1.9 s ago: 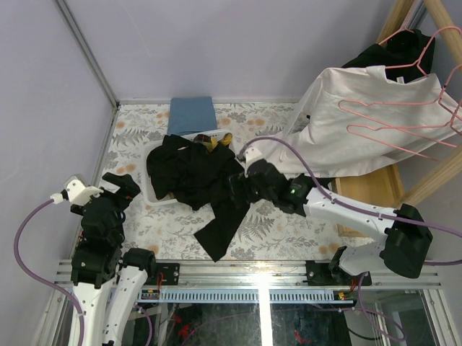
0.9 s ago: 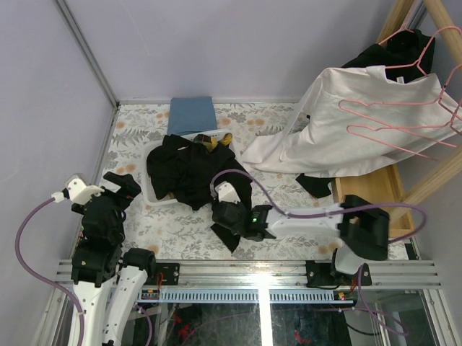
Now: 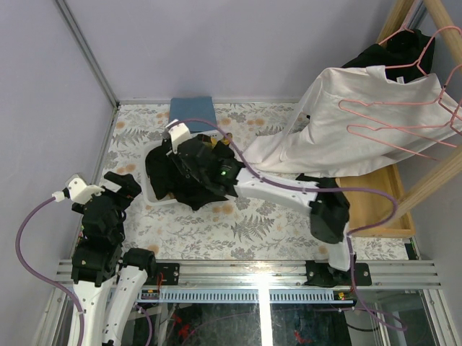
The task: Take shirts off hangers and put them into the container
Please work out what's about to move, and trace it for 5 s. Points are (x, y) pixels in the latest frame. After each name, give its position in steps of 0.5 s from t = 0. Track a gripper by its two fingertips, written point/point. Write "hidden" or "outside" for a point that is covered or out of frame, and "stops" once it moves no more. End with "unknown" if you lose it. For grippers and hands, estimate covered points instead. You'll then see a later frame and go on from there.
right gripper: (176, 167)/(179, 169) (189, 182)/(198, 183) (219, 202)/(229, 199) (229, 211)/(238, 208) (225, 211)/(230, 211) (221, 214)/(232, 212) (218, 214)/(231, 211) (217, 211)/(226, 210) (202, 189)/(205, 191) (186, 182)/(190, 183) (190, 184)/(200, 181)

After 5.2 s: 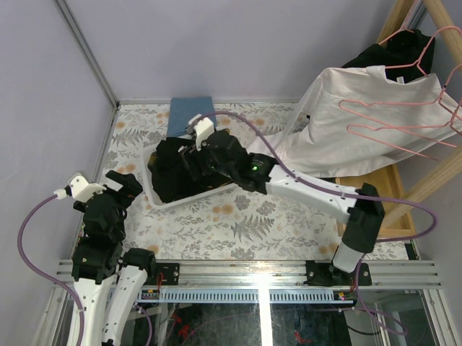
white shirt: (359, 125) (359, 125) (359, 125) (359, 125) (359, 125) (359, 125) (359, 125) (359, 125) (359, 121) (355, 121) (342, 131)
pink wire hanger: (408, 74) (408, 74) (408, 74) (408, 74) (408, 74) (408, 74) (408, 74) (408, 72) (409, 59) (397, 48) (359, 62)
left gripper: (108, 172)/(131, 175) (112, 170)/(135, 175) (116, 168)/(140, 175) (121, 166)/(144, 175) (125, 166)/(148, 175) stops
right gripper: (193, 177)/(206, 173) (206, 169)/(222, 170) (219, 161)/(237, 167) (236, 158)/(256, 166) (264, 133)/(296, 134) (289, 55)/(342, 68) (327, 33)/(372, 64) (351, 52)/(370, 70) (357, 73)/(361, 76) (345, 86)/(348, 89) (319, 112)/(321, 116)

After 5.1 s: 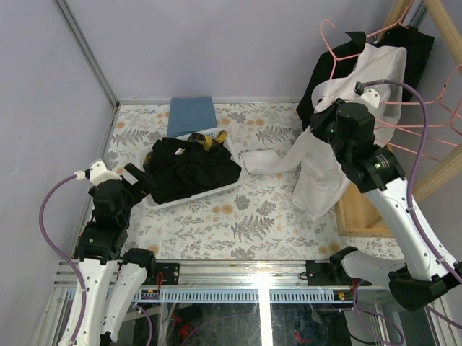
white shirt: (338, 133) (316, 143) (295, 152) (269, 172) (257, 188) (257, 190) (257, 191) (257, 192) (259, 193) (260, 193) (272, 183)
pink wire hanger: (348, 66) (315, 90) (282, 113) (245, 144) (226, 166) (225, 171) (226, 173) (226, 176) (231, 179) (231, 180) (262, 152)
left gripper: (128, 165)/(149, 175) (128, 165)/(150, 175) (128, 165)/(150, 175) (144, 169)/(166, 174) (170, 166)/(186, 175) (199, 163)/(211, 177) (218, 165)/(227, 174) (227, 165)/(231, 169) (238, 168)/(239, 171) (238, 169)/(239, 171) (211, 169)/(221, 181)
right gripper: (312, 120)/(313, 123) (300, 140)/(301, 143) (289, 160)/(289, 162) (282, 177)/(283, 179) (277, 186)/(278, 189) (274, 189)/(274, 191) (273, 188)/(280, 193) (272, 186)/(292, 196) (259, 193)/(280, 203) (252, 195)/(261, 199) (278, 173)/(280, 176)

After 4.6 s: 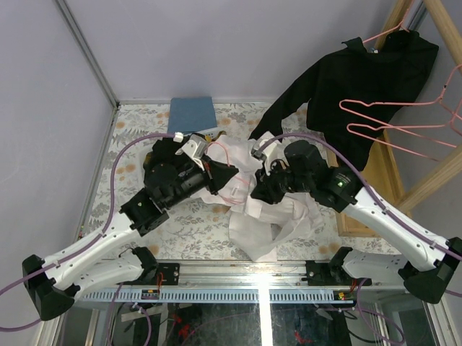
black shirt: (191, 169) (191, 169) (191, 169) (191, 169) (187, 161) (186, 160) stops
white plastic basket: (191, 168) (191, 168) (191, 168) (191, 168) (187, 161) stops
white shirt: (261, 193) (277, 179) (301, 175) (295, 199) (296, 208) (284, 223) (255, 237) (248, 236) (243, 234) stops
pink wire hanger: (231, 180) (274, 141) (327, 137) (307, 167) (302, 179) (272, 212) (225, 209) (213, 203) (206, 201) (203, 204) (202, 205)
left gripper: (238, 169)/(238, 171) (201, 169)/(214, 185) (196, 184)/(213, 193) (205, 194)/(220, 210) (191, 179)/(205, 197) (174, 172)/(184, 186) (168, 181)/(178, 180) (184, 180)/(193, 181) (200, 178)/(204, 181) (203, 181)/(205, 183) (204, 183)/(204, 185)
right gripper: (251, 195)/(256, 197) (288, 165)/(290, 168) (335, 172)/(336, 174) (327, 194)/(328, 196) (327, 204)/(328, 206) (305, 227)/(306, 229) (247, 216)/(250, 218) (233, 212)/(236, 213) (224, 211)/(228, 213) (222, 212)/(237, 213) (223, 207)/(235, 209)

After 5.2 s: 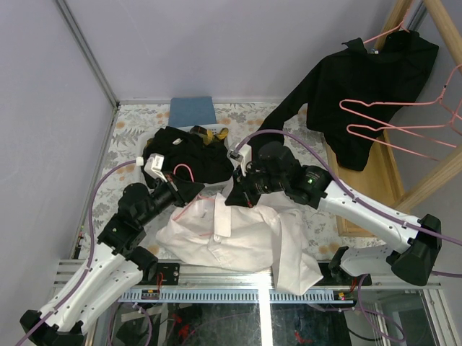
pink wire hanger: (201, 205) (199, 205) (197, 203) (196, 200) (206, 210) (213, 208) (218, 200) (251, 159) (309, 92) (308, 90) (326, 72)
left gripper: (203, 184)/(204, 186) (195, 185)/(196, 187) (187, 186)/(187, 188) (178, 186)/(179, 188) (189, 189)/(190, 192) (192, 191)/(197, 194) (187, 191)/(201, 194) (180, 190)/(195, 191) (179, 188)/(194, 189) (181, 187)/(197, 188) (183, 187)/(198, 188)
right gripper: (225, 203)/(229, 205) (239, 190)/(240, 193) (251, 190)/(262, 201) (264, 190)/(284, 209) (261, 201)/(281, 217) (259, 206)/(273, 216) (265, 210)/(268, 212) (297, 189)/(299, 192) (326, 150)/(329, 151) (316, 144)/(319, 144) (315, 130)/(318, 131)

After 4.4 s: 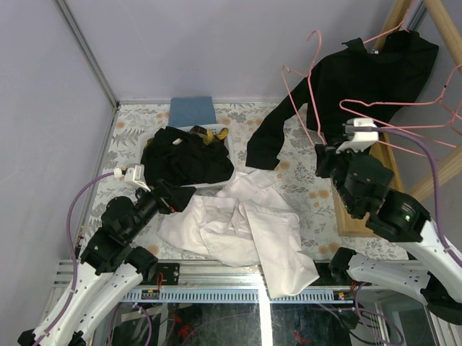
pink wire hanger: (306, 92) (323, 74) (341, 56) (369, 51) (392, 56) (400, 60) (409, 62) (407, 67) (407, 72) stops
right gripper: (316, 146)/(319, 146) (316, 132)/(318, 132) (315, 118)/(318, 119) (332, 113)/(335, 115) (349, 115)/(351, 117) (354, 109)/(357, 111) (357, 99)/(360, 101) (356, 96)/(363, 103) (344, 77)/(375, 113) (330, 89)/(341, 118) (286, 133)/(305, 153)

